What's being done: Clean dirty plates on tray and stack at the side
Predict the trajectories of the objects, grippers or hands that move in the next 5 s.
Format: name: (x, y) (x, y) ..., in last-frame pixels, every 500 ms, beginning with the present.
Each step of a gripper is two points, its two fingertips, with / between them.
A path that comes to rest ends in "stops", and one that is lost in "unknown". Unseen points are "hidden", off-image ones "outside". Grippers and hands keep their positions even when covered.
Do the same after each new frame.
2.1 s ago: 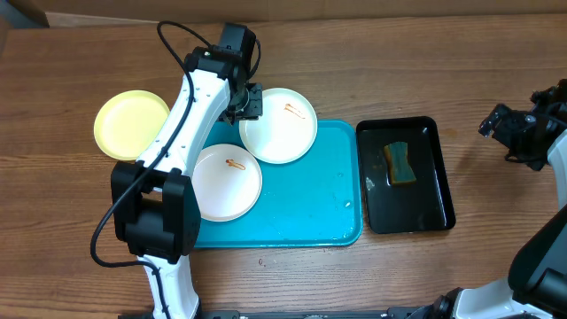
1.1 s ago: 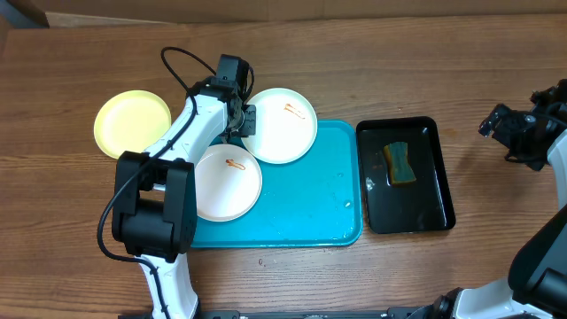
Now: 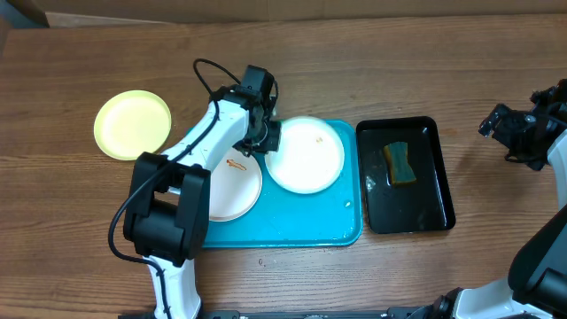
pinkish white plate: (223, 183) (223, 183) (223, 183) (223, 183) (223, 183) (223, 177) (223, 167) stops
robot's left gripper: (267, 147)/(267, 147) (269, 170)/(276, 170) (273, 186)/(275, 186) (242, 208)/(242, 208) (227, 231)/(227, 231) (226, 227)/(227, 227) (227, 207)/(227, 206) (249, 180)/(265, 177) (264, 184)/(277, 182) (268, 184)/(279, 182) (270, 184)/(279, 182)
robot's right gripper: (483, 126)/(518, 149) (483, 126)/(518, 149) (483, 125)/(518, 149) (483, 126)/(518, 149) (483, 126)/(518, 149) (483, 126)/(518, 149) (483, 125)/(518, 149) (483, 125)/(518, 149) (480, 125)/(514, 148) (415, 144)/(446, 154) (395, 164)/(428, 163)

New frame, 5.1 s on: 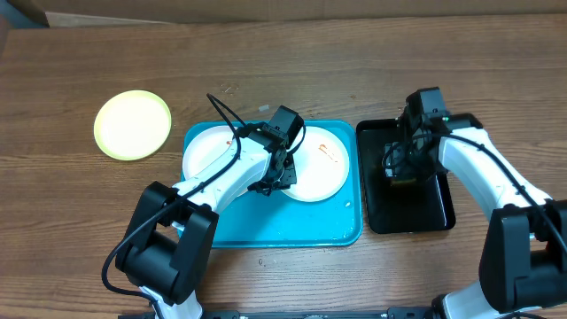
white plate: (309, 164) (309, 164) (309, 164) (309, 164) (311, 163) (310, 164) (308, 175) (308, 183) (310, 183) (310, 181) (308, 176)
green and yellow sponge: (400, 163) (401, 169) (405, 192) (407, 191) (406, 191) (406, 191) (406, 191) (406, 191) (406, 189) (408, 173) (408, 165)
robot's left gripper: (270, 184)/(280, 182) (270, 184)/(280, 182) (272, 185)/(283, 184) (272, 185)/(284, 184) (273, 180)/(284, 180) (271, 178)/(278, 178) (265, 175)/(268, 176) (269, 186)/(278, 186) (265, 187)/(279, 185) (270, 187)/(271, 187) (268, 185)/(269, 185)
robot's right gripper: (395, 165)/(426, 164) (407, 184)/(408, 184) (393, 185)/(426, 189) (402, 173)/(412, 175) (393, 170)/(423, 175) (393, 175)/(426, 180) (393, 176)/(426, 181) (396, 179)/(421, 183) (408, 182)/(409, 182) (412, 171)/(412, 171) (412, 158)/(412, 158)

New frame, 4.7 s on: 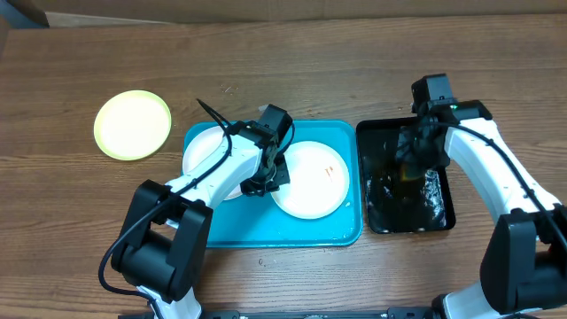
green and yellow sponge: (409, 163) (407, 166) (402, 167) (394, 168) (394, 168) (396, 168) (403, 172) (406, 175) (408, 166) (411, 153) (406, 152)
robot's right gripper: (415, 155)/(415, 155) (412, 158)/(412, 158) (404, 157)/(407, 157) (403, 164)/(426, 168) (395, 166)/(417, 170) (407, 168)/(408, 168) (401, 165)/(426, 168) (406, 170)/(424, 173) (419, 155)/(419, 155) (419, 148)/(419, 148) (412, 147)/(412, 147)

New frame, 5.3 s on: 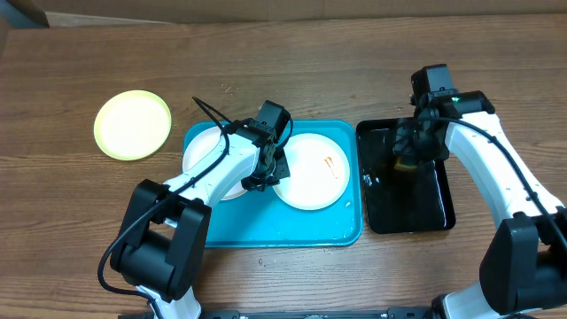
green and yellow sponge: (406, 154) (383, 149) (350, 161) (336, 167) (335, 169) (329, 165) (322, 159) (383, 154) (408, 157) stops
robot's right gripper: (412, 149)/(412, 149) (387, 147)/(387, 147) (344, 155)/(344, 155) (347, 148)/(347, 148) (348, 159)/(348, 159) (336, 172)/(336, 172) (336, 154)/(336, 154) (418, 149)/(418, 149) (406, 154)/(438, 159) (411, 156)/(415, 157) (404, 121)/(427, 126)

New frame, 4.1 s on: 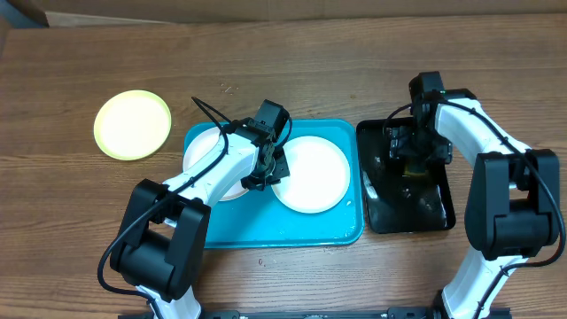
white plate: (310, 175) (311, 175) (311, 175) (312, 175) (330, 155) (347, 135) (379, 124) (420, 129) (385, 125) (245, 86) (165, 96)
robot's left gripper: (270, 180)/(272, 179) (268, 182)/(275, 180) (267, 181)/(276, 179) (275, 184)/(275, 184) (257, 157)/(257, 157) (277, 103)/(277, 103) (357, 118)/(357, 118) (391, 115)/(391, 115) (379, 136)/(379, 136) (201, 90)/(201, 90) (79, 126)/(79, 126)
robot's right gripper: (405, 154)/(438, 158) (405, 154)/(418, 156) (410, 119)/(435, 126) (460, 115)/(496, 137) (464, 118)/(500, 141) stops

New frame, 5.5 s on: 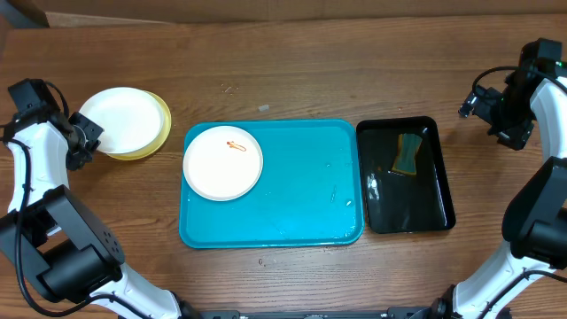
white plate: (120, 121) (130, 123) stops
pinkish white plate: (222, 163) (222, 163) (222, 163) (223, 163) (235, 165) (254, 169) (283, 171) (297, 171) stops
robot's left gripper: (93, 146)/(93, 145) (130, 146)/(136, 136) (173, 173)/(185, 166) (181, 194)/(190, 189) (190, 193)/(197, 188) (208, 192)/(209, 192) (250, 177)/(253, 177) (254, 182)/(261, 182) (251, 175)/(263, 175) stops
robot's right gripper: (464, 117)/(500, 140) (464, 117)/(500, 140) (464, 117)/(500, 140) (464, 117)/(500, 140) (464, 117)/(500, 140) (464, 117)/(500, 140) (464, 117)/(500, 140) (464, 117)/(500, 140) (458, 120)/(489, 140) (411, 140)/(439, 148) (401, 153)/(418, 157)

